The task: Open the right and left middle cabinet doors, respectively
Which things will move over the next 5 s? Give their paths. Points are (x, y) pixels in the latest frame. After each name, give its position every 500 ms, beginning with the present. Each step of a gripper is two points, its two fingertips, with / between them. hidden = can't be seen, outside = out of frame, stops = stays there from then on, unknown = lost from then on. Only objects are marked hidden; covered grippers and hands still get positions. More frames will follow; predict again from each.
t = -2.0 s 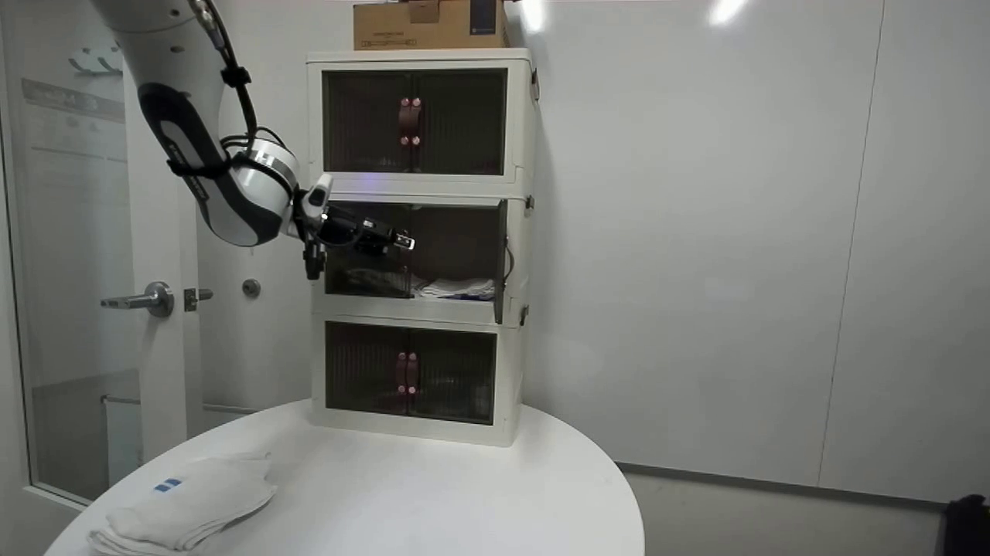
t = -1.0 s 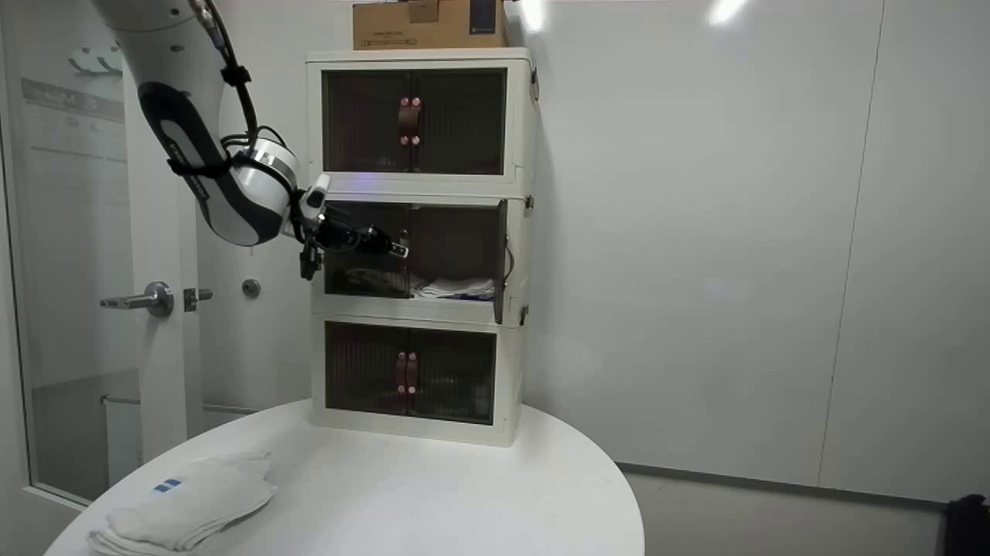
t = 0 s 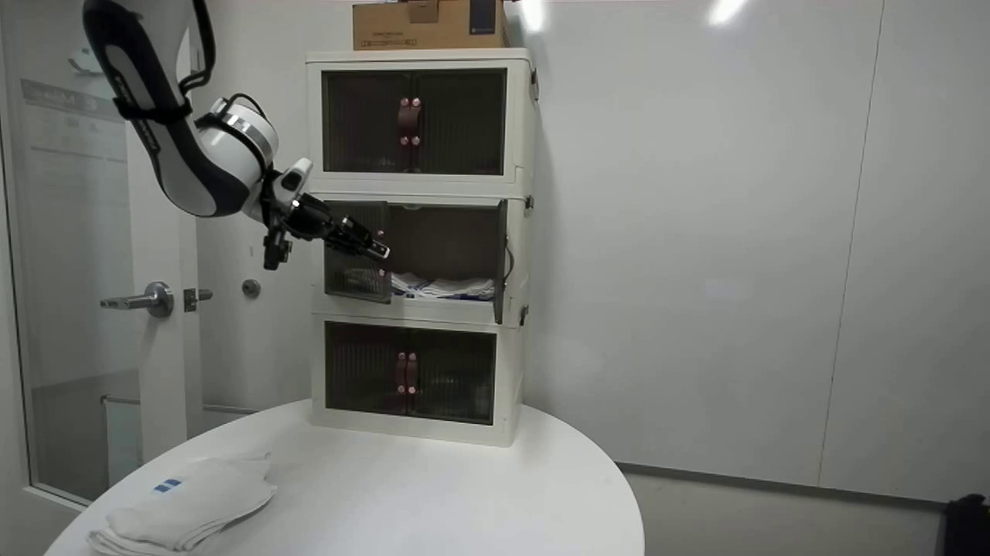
gripper: (388, 254)/(382, 259) (391, 248)/(378, 259) (389, 245)/(376, 256) (382, 239)/(371, 249) (365, 228)/(356, 237) (360, 217)/(349, 228) (361, 179)/(343, 195) (373, 167)/(345, 185) (389, 163)/(358, 185) (381, 154)/(349, 177) (368, 164)/(331, 181)

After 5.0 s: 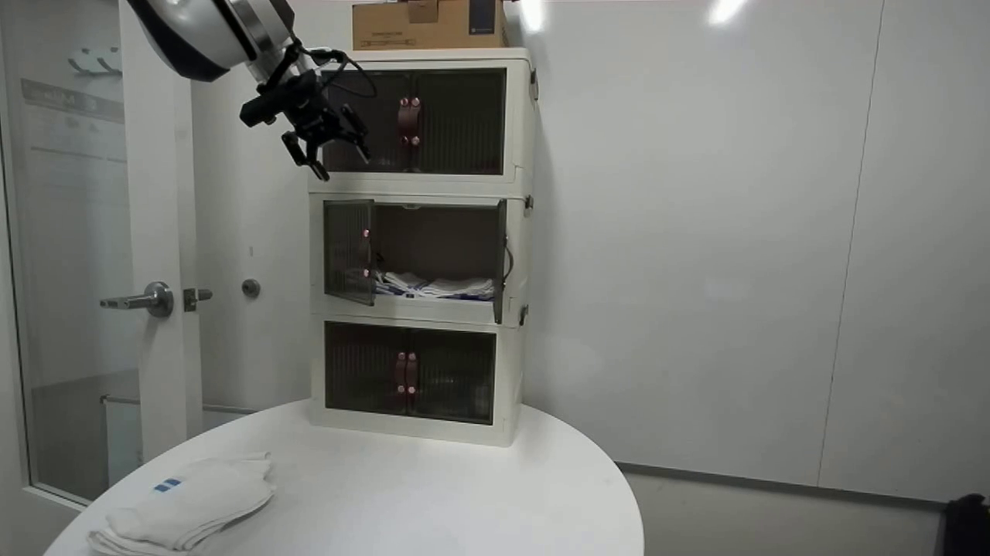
dark translucent cabinet door: (350, 252) (350, 252) (350, 252) (337, 252) (325, 252) (302, 250) (285, 249) stops
gripper: (368, 164)/(331, 181) (374, 178)/(334, 193) (372, 196)/(330, 210) (366, 220)/(322, 232) (348, 222)/(304, 234) (317, 221)/(272, 234) (290, 216)/(244, 230) (298, 204)/(255, 221) (329, 165)/(292, 183) (354, 109)/(321, 129) (370, 129)/(337, 152)

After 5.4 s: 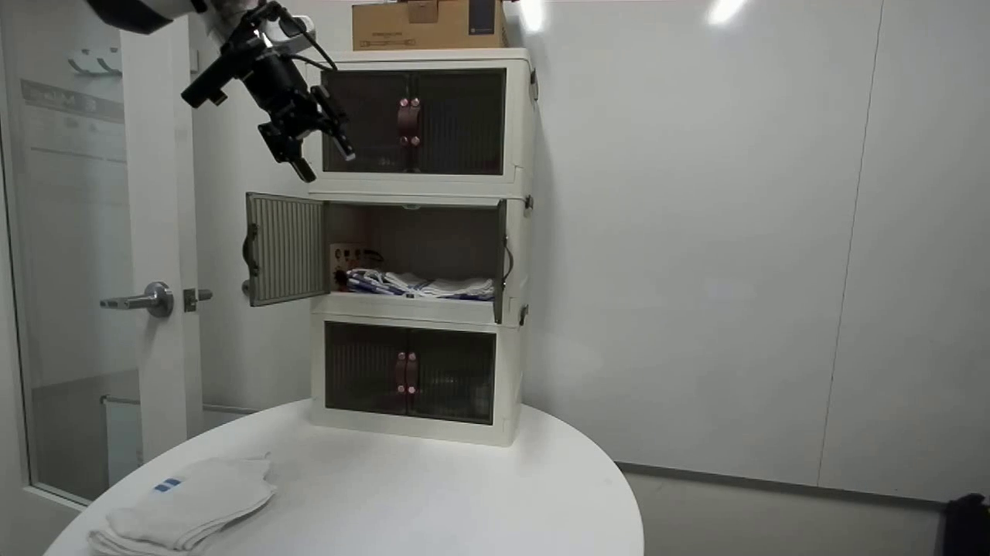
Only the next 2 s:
gripper: (351, 161)/(316, 181) (337, 189)/(299, 199) (335, 201)/(292, 201) (344, 183)/(294, 191) (344, 182)/(294, 190)

